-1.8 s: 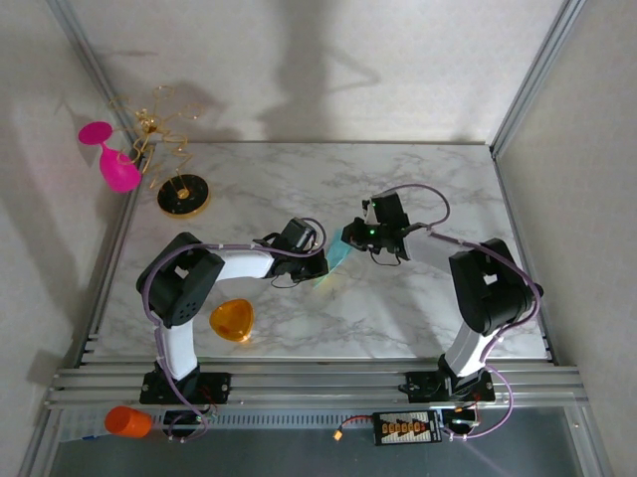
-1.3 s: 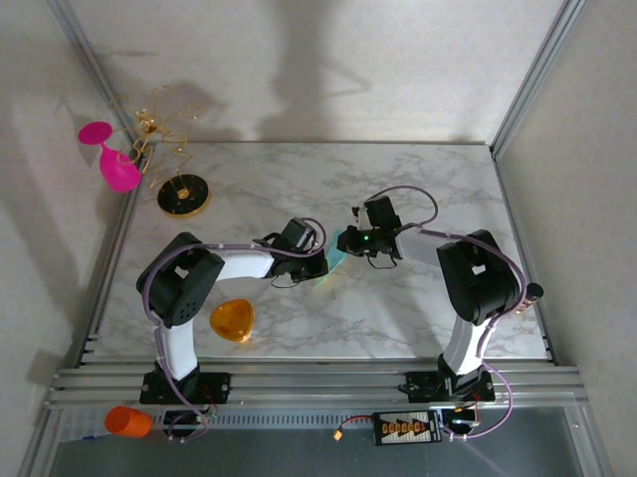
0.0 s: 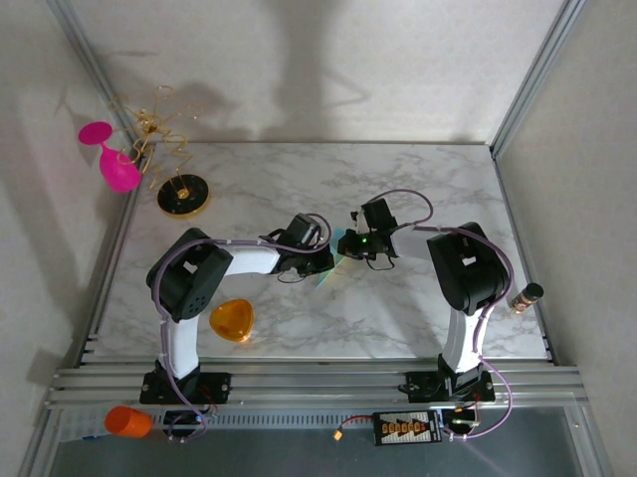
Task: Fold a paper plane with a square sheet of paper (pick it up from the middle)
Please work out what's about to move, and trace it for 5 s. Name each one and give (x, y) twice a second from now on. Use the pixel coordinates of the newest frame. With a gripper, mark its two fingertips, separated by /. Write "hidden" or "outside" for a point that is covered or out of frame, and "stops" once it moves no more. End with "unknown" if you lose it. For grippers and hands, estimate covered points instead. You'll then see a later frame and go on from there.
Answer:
robot's left gripper: (332, 265)/(332, 265) (331, 264)/(331, 264) (331, 264)/(331, 264) (331, 264)/(331, 264) (330, 265)/(331, 265) (331, 265)/(331, 265) (332, 264)/(332, 264) (338, 262)/(338, 262) (319, 286)/(321, 285) (287, 246)/(305, 241) (238, 231)/(269, 220)
robot's right gripper: (339, 251)/(339, 251) (352, 241)/(352, 241) (356, 228)/(356, 228) (336, 250)/(337, 250) (353, 241)/(353, 242) (353, 236)/(353, 236) (342, 246)/(342, 246) (342, 246)/(342, 246) (342, 246)/(343, 246) (342, 232)/(351, 235) (331, 229)/(354, 236)

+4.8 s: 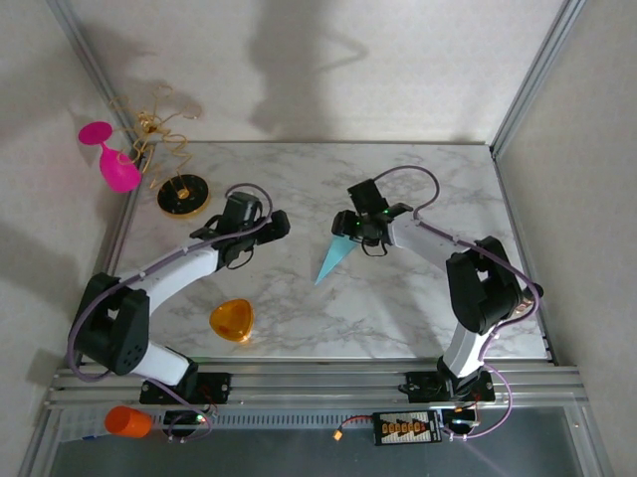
light blue folded paper: (339, 250) (339, 250) (339, 250) (341, 250) (326, 241) (289, 227) (284, 235) (286, 243) (288, 248) stops
robot's left gripper: (251, 231)/(281, 221) (233, 227)/(263, 215) (235, 230)/(264, 218) (236, 230)/(265, 218) (230, 230)/(258, 216) (230, 243)/(249, 224) (246, 250)/(259, 234) (267, 250)/(274, 242) (273, 247)/(276, 243) (276, 248)/(278, 245) (278, 242)/(278, 242)
robot's right gripper: (338, 229)/(358, 235) (328, 237)/(345, 242) (336, 244)/(347, 248) (340, 244)/(345, 246) (338, 234)/(338, 234) (296, 220)/(297, 220) (296, 228)/(297, 228) (298, 237)/(299, 237) (299, 239)/(299, 239) (299, 240)/(299, 241) (302, 242)/(304, 243)

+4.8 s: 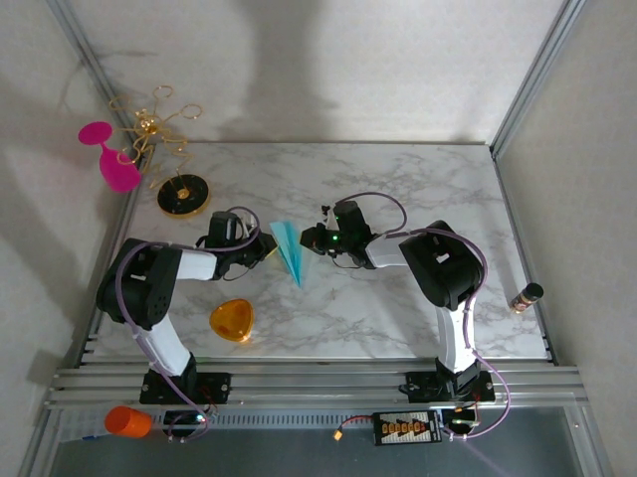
light blue folded paper: (289, 249) (290, 250) (291, 250) (292, 252) (292, 253) (294, 254) (297, 254) stops
robot's left gripper: (278, 245)/(278, 245) (279, 242)/(279, 242) (279, 245)/(280, 245) (273, 250)/(273, 250) (268, 255)/(268, 255) (271, 250)/(274, 247) (281, 258)/(286, 254) (284, 262)/(289, 259) (290, 262)/(295, 259) (297, 262)/(304, 259) (295, 267)/(308, 264)
robot's right gripper: (299, 241)/(299, 241) (301, 241)/(304, 242) (301, 244)/(302, 245) (310, 249)/(310, 249) stops

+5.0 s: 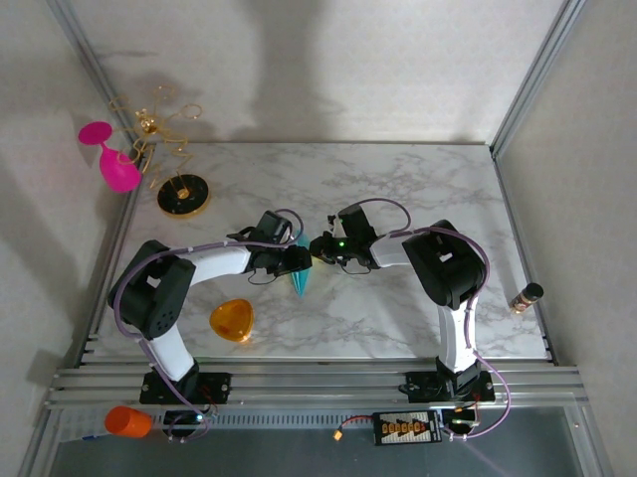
light blue folded paper: (300, 258) (299, 260) (299, 260) (299, 260) (299, 260) (300, 260) (300, 241) (300, 225) stops
robot's left gripper: (295, 267)/(309, 264) (293, 268)/(307, 265) (293, 266)/(304, 263) (295, 262)/(300, 261) (296, 263)/(299, 262) (298, 267)/(301, 266) (299, 246)/(299, 246) (299, 227)/(300, 227) (296, 231)/(300, 231) stops
robot's right gripper: (308, 252)/(310, 253) (305, 253)/(307, 254) (304, 251)/(306, 253) (304, 251)/(306, 253) (304, 251)/(306, 253) (304, 251)/(306, 253) (329, 221)/(343, 228) (369, 220)/(388, 231) (369, 220)/(388, 231) (368, 223)/(386, 233) (367, 224)/(385, 235)

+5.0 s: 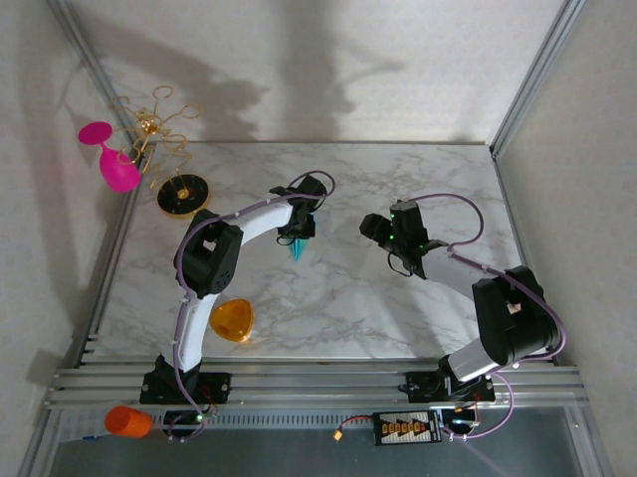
light blue folded paper: (301, 226) (302, 226) (305, 214) (307, 201) (308, 199) (309, 199) (308, 198) (306, 198) stops
robot's left gripper: (294, 234)/(302, 234) (295, 233)/(302, 233) (300, 223)/(301, 223) (304, 204)/(305, 204) (302, 206)/(307, 206) (301, 205)/(309, 205) (301, 204)/(311, 204) (297, 199)/(312, 198) (278, 172)/(299, 168) (164, 220)/(198, 199) (141, 258)/(172, 237)
robot's right gripper: (367, 224)/(385, 235) (366, 224)/(384, 236) (366, 224)/(384, 236) (363, 223)/(390, 237) (364, 222)/(391, 236) (364, 222)/(390, 236) (364, 226)/(391, 240) (364, 226)/(390, 240) (376, 203)/(405, 216) (426, 197)/(462, 211) (444, 223)/(478, 235)

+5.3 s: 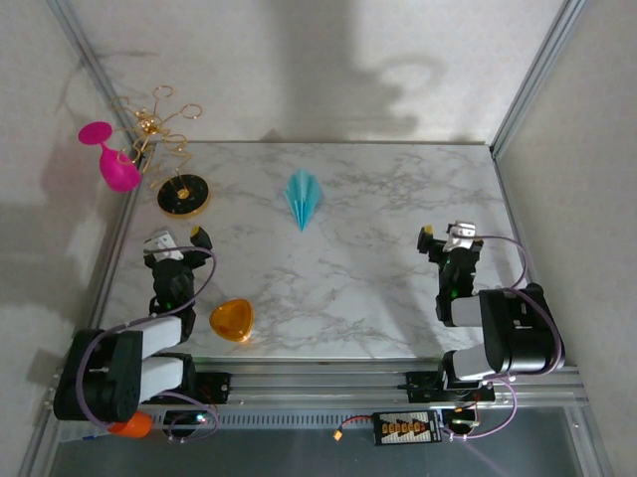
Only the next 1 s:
robot's left gripper: (161, 241)/(194, 228) (176, 234)/(210, 226) (179, 231)/(213, 224)

